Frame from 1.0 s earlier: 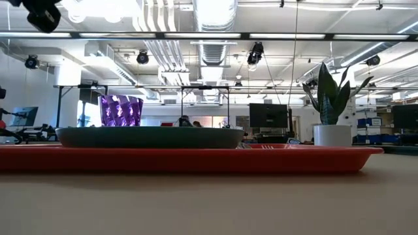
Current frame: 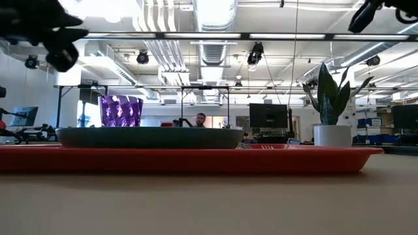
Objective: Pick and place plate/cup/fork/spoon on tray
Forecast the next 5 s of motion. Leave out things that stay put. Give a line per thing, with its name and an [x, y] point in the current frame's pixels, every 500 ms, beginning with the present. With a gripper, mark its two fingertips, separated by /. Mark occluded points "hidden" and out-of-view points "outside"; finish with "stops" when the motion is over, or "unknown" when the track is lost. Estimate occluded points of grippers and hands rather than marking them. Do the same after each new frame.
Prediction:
left gripper: [83, 22]/[89, 32] [93, 31]/[97, 39] [103, 39]/[105, 46] [107, 44]/[108, 49] [107, 44]/[108, 49] [107, 44]/[108, 50] [105, 42]/[106, 47] [102, 39]/[104, 45] stops
right gripper: outside outside outside [342, 22]/[340, 27] [326, 60]/[326, 63] [330, 49]/[330, 53] [333, 49]/[332, 53] [335, 50]/[334, 54] stops

